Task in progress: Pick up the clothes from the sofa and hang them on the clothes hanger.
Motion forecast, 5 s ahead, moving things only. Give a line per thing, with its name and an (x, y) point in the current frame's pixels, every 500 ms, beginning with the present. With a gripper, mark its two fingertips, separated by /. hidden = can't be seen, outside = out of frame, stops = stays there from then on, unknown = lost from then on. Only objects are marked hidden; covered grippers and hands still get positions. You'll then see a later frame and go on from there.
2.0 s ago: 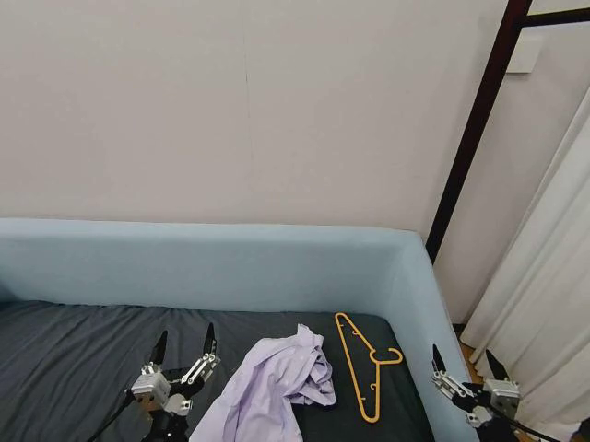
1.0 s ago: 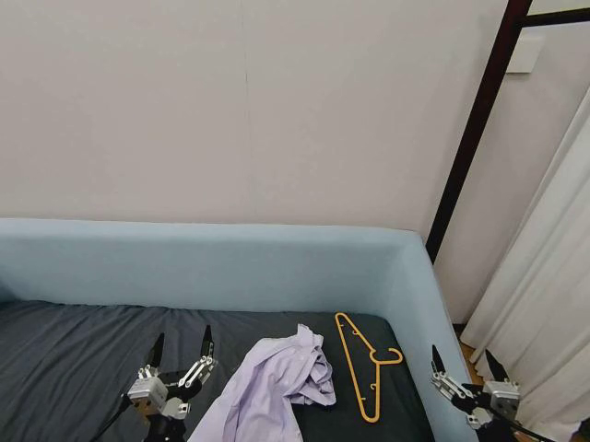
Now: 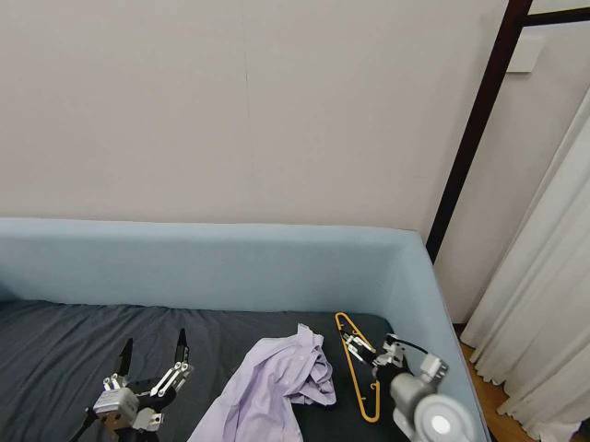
lavender shirt: (267, 393) (267, 393) (267, 393) (267, 393) (267, 392) (305, 299) (294, 322) (286, 359) (286, 359) (286, 364) (287, 373)
robot's left gripper: (136, 341)/(183, 332) (123, 350)/(172, 338) (123, 353)/(172, 340) (123, 355)/(171, 341) (121, 354)/(170, 341) (118, 347)/(167, 334) (112, 345)/(162, 331) (116, 343)/(167, 331) (117, 348)/(167, 336) (122, 352)/(170, 339) (115, 352)/(163, 339)
robot's right gripper: (376, 352)/(353, 334) (332, 353)/(312, 335) (320, 361)/(300, 348) (313, 354)/(305, 349) (308, 342)/(308, 342) (318, 241)/(318, 241) (309, 216)/(309, 216) (299, 393)/(299, 394) (283, 386)/(277, 390) (313, 398)/(289, 406) (326, 415)/(294, 415)

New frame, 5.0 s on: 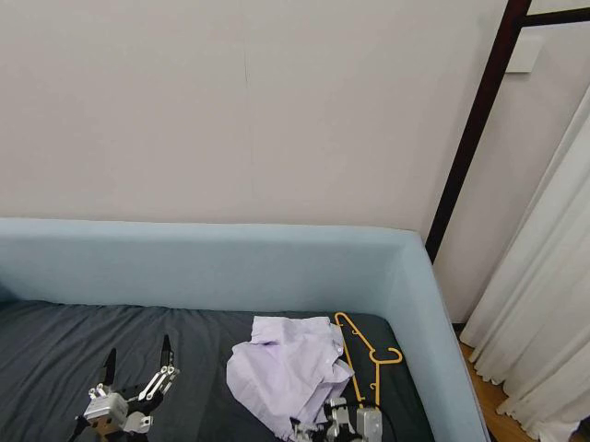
lavender shirt: (287, 373) (287, 373) (287, 373) (287, 373) (287, 373) (287, 372) (294, 360) (297, 347) (301, 335) (304, 347) (306, 354)
robot's left gripper: (115, 352)/(163, 339) (97, 354)/(147, 343) (92, 354)/(143, 342) (89, 353)/(141, 341) (89, 354)/(141, 342) (91, 354)/(143, 342) (91, 350)/(142, 338) (85, 348)/(137, 334) (90, 348)/(142, 335) (98, 350)/(149, 338) (100, 352)/(152, 340)
robot's right gripper: (326, 415)/(294, 415) (350, 367)/(324, 354) (353, 376)/(331, 355) (346, 373)/(328, 355) (342, 358)/(335, 352) (338, 347)/(338, 347) (338, 282)/(338, 282) (327, 161)/(327, 161) (312, 254)/(312, 254) (315, 374)/(315, 374) (320, 353)/(309, 355)

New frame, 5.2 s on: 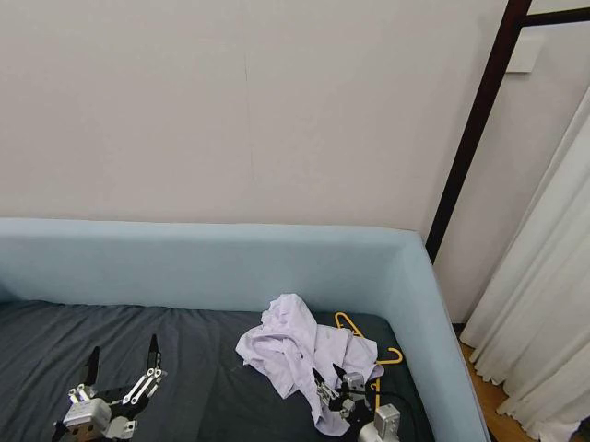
robot's left gripper: (99, 351)/(151, 339) (89, 357)/(141, 345) (91, 356)/(144, 344) (93, 355)/(145, 343) (97, 355)/(148, 343) (117, 352)/(163, 344) (170, 329)/(203, 343) (191, 314)/(215, 333) (242, 319)/(262, 336) (248, 328)/(268, 344) (254, 333)/(272, 345)
robot's right gripper: (333, 366)/(316, 369) (334, 394)/(303, 396) (337, 406)/(306, 415) (329, 413)/(314, 416) (322, 395)/(322, 395) (333, 366)/(333, 366) (334, 362)/(334, 362) (334, 357)/(334, 357) (333, 353)/(333, 353) stops

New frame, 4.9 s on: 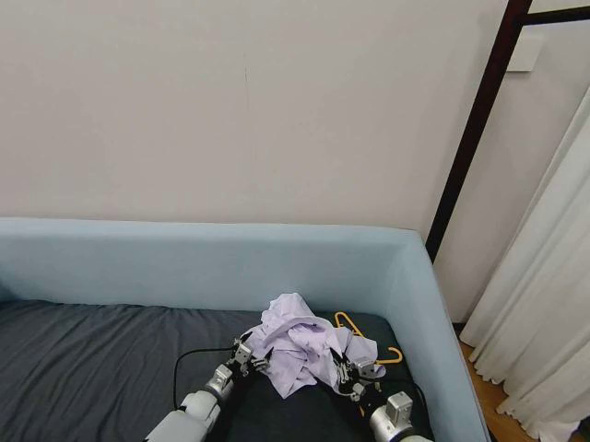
lavender shirt: (305, 347) (305, 346) (305, 343) (303, 325) (300, 279) (299, 259) (303, 280) (313, 300) (314, 287) (296, 339) (277, 358)
robot's left gripper: (252, 333)/(271, 347) (262, 335)/(269, 340) (259, 335)/(260, 335) (247, 270)/(247, 270) (210, 175)/(211, 175) (167, 95)/(167, 95) (195, 166)/(195, 166) (201, 170)/(201, 170) (192, 187)/(192, 187) (242, 286)/(242, 286) (221, 275)/(221, 275)
robot's right gripper: (334, 350)/(333, 350) (331, 350)/(331, 350) (330, 348)/(330, 348) (358, 310)/(358, 310) (381, 235)/(381, 235) (434, 114)/(433, 114) (425, 192)/(425, 192) (449, 209)/(449, 209) (424, 218)/(424, 218) (346, 295)/(346, 295) (311, 297)/(311, 297)

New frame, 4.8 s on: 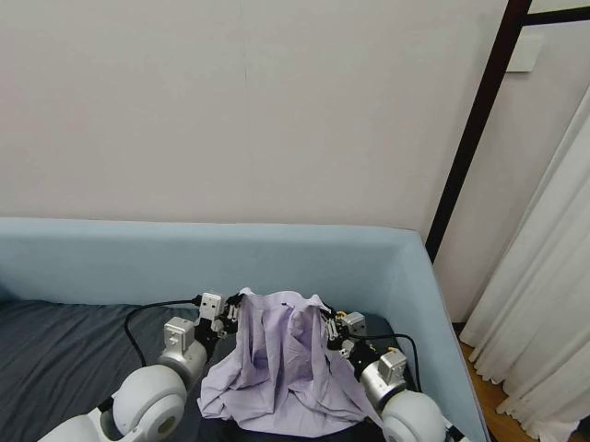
lavender shirt: (286, 371) (264, 339) (251, 320) (246, 355) (243, 369) stops
orange plastic hanger: (364, 366) (364, 366) (364, 366) (364, 366) (364, 366) (364, 366) (364, 366) (364, 366) (365, 366) (368, 363) (375, 336)
robot's left gripper: (239, 295)/(239, 295) (191, 229)/(191, 229) (166, 180)/(166, 180) (186, 280)/(186, 280) (183, 287)/(183, 287) (183, 288)/(183, 288) (182, 286)/(182, 286) stops
robot's right gripper: (321, 305)/(321, 305) (295, 265)/(294, 265) (303, 210)/(303, 210) (296, 311)/(296, 311) (323, 361)/(309, 363) (367, 382)/(337, 383) (385, 372)/(354, 372) (392, 369)/(365, 367) (389, 377)/(375, 376) (385, 378)/(383, 378) (401, 346)/(399, 347)

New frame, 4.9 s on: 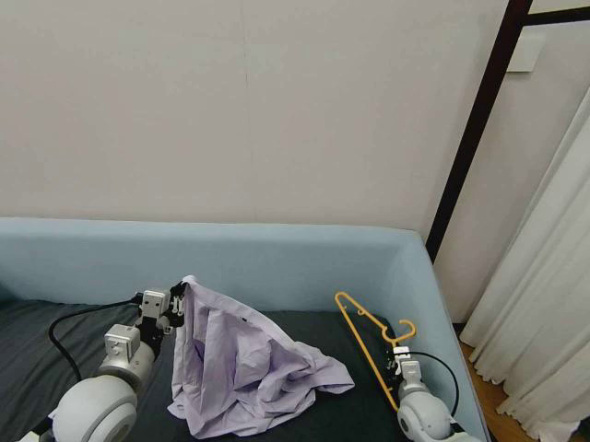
lavender shirt: (244, 369) (245, 367) (245, 366) (244, 364) (245, 364) (247, 365) (250, 368) (251, 359) (250, 351) (248, 355) (242, 344)
orange plastic hanger: (378, 346) (364, 295) (328, 316) (292, 338) (288, 346) (296, 342) (291, 335) (285, 317) (278, 307) (268, 314) (267, 301)
robot's left gripper: (182, 284)/(182, 284) (190, 277)/(190, 277) (189, 273)/(189, 273) (198, 268)/(198, 268) (202, 269)/(202, 269) (206, 272)/(206, 272) (218, 294)/(218, 294) (242, 306)/(242, 306) (243, 299)/(243, 299) (253, 308)/(253, 308) (249, 312)/(250, 313)
robot's right gripper: (397, 358)/(395, 358) (395, 306)/(393, 306) (369, 322)/(367, 324) (332, 346)/(330, 348) (315, 341)/(314, 343) (333, 341)/(332, 343) (321, 336)/(319, 337) (314, 314)/(312, 315) (312, 299)/(310, 300) (297, 312)/(296, 314) (300, 300)/(298, 301)

